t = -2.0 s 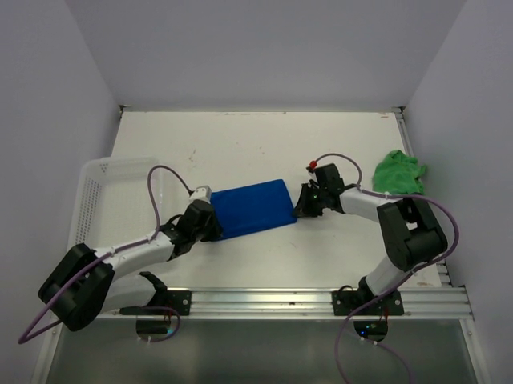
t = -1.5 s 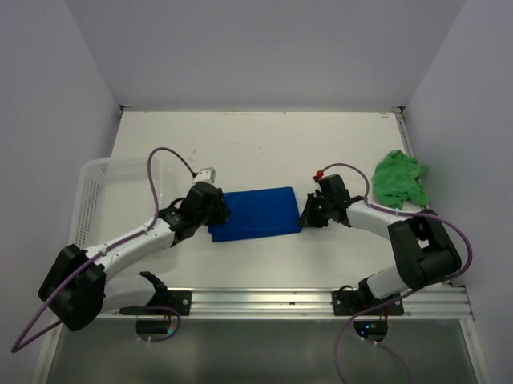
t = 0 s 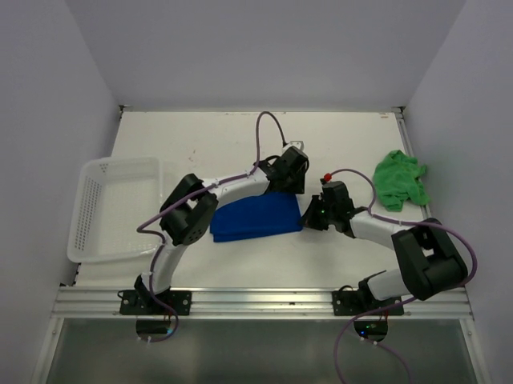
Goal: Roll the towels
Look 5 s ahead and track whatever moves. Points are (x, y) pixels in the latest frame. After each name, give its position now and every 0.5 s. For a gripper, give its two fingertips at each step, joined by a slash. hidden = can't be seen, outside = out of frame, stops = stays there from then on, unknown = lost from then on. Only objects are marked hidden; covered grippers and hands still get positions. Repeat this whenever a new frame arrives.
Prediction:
robot's left gripper: (292, 189)/(303, 190) (292, 191)/(303, 192) (291, 189)/(302, 190) (289, 183)/(300, 184) (284, 190)/(296, 192) (288, 190)/(299, 192) (290, 191)/(294, 192) stops

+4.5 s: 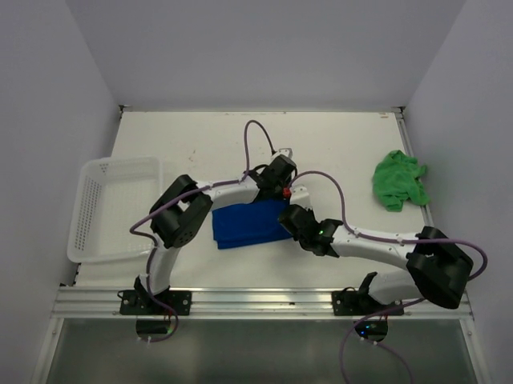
blue towel: (254, 222) (253, 222) (251, 222) (247, 222) (244, 222) (243, 221) (241, 221) (239, 221) stops
robot's left gripper: (290, 195)/(291, 195) (292, 195)/(293, 195) (287, 196)/(288, 196) (281, 197)/(282, 197) (278, 198)/(278, 198) (277, 198)/(278, 198) (277, 198)/(277, 198) (275, 198)/(275, 198) (274, 197)/(274, 197) stops
robot's right gripper: (300, 224)/(300, 224) (296, 225)/(296, 225) (293, 226)/(293, 226) (289, 227)/(289, 227) (286, 228)/(286, 228) (285, 228)/(285, 228) (284, 222)/(285, 222) (281, 228)/(281, 228) (278, 221)/(284, 220) (293, 217)/(300, 219) (278, 221)/(284, 223)

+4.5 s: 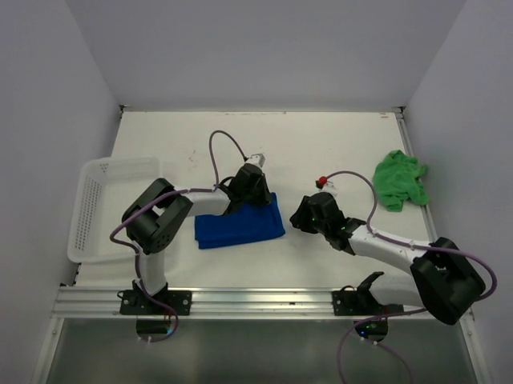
robot's right gripper: (290, 219)/(297, 221) (277, 221)/(283, 223) (271, 223)/(278, 226) (271, 226)/(272, 226) (274, 225)/(275, 225) (280, 228)/(281, 228) (276, 229)/(277, 229) (274, 229)/(275, 228) (274, 230)/(275, 229) (278, 230)/(279, 230) (273, 229)/(279, 227)

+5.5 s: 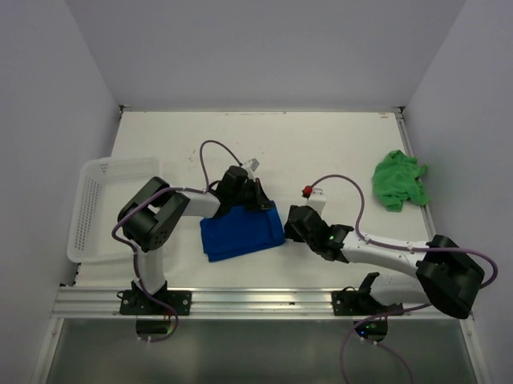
robot's left gripper: (272, 206)/(272, 206) (272, 206)/(272, 206) (272, 206)/(272, 206) (271, 205)/(272, 205) (271, 197)/(274, 196) (270, 194)/(273, 193) (268, 200)/(271, 200) (265, 203)/(267, 202) (265, 201)/(268, 200) (266, 215)/(269, 215) (262, 218)/(264, 218)
robot's right gripper: (285, 226)/(297, 228) (273, 219)/(284, 223) (275, 225)/(282, 228) (277, 224)/(280, 225) (277, 225)/(279, 225) (272, 228)/(275, 227) (267, 230)/(269, 228) (264, 231)/(265, 230) stops

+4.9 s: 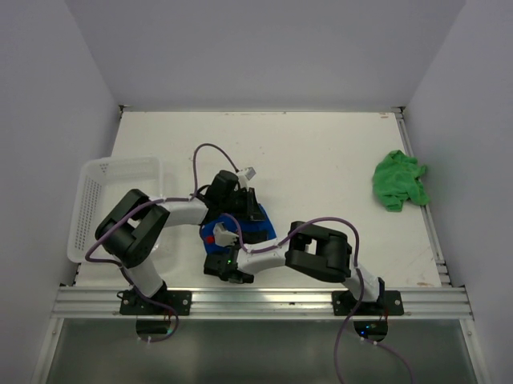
robot's left gripper: (262, 218)/(264, 218) (262, 218)/(263, 218) (262, 218)/(263, 218) (263, 217)/(264, 217) (263, 217)/(264, 217) (263, 218)/(264, 218) (263, 218)/(264, 218) (262, 218)/(263, 218) (260, 211)/(262, 211) (256, 201)/(259, 201) (256, 200)/(258, 200)
robot's right gripper: (264, 232)/(265, 230) (263, 233)/(267, 228) (266, 238)/(272, 230) (269, 241)/(279, 233) (270, 241)/(281, 235) (277, 232)/(288, 232) (269, 239)/(279, 239) (266, 240)/(272, 241) (268, 241)/(271, 240) (265, 243)/(268, 241) (262, 243)/(265, 241)

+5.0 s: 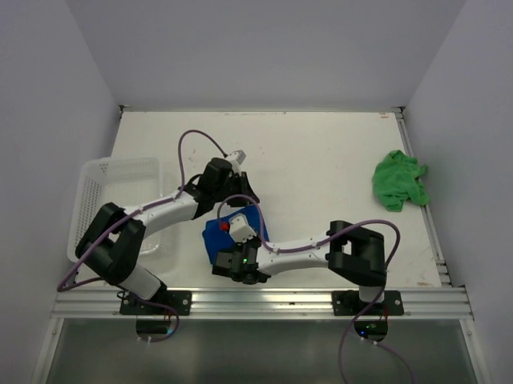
robot's left gripper: (256, 201)/(258, 200) (254, 207)/(256, 207) (256, 216)/(258, 216) (255, 220)/(256, 220) (255, 220)/(256, 220) (254, 221)/(255, 221) (254, 221)/(255, 221) (254, 222)/(255, 221) (257, 211)/(258, 211) (260, 206)/(261, 206) (261, 233)/(262, 234)
robot's right gripper: (263, 243)/(266, 241) (263, 244)/(264, 242) (263, 245)/(265, 244) (263, 246)/(265, 244) (256, 247)/(268, 240) (270, 240)/(280, 238) (262, 244)/(274, 242) (261, 246)/(264, 245) (265, 244)/(266, 244) (259, 246)/(260, 246) (257, 251)/(258, 250)

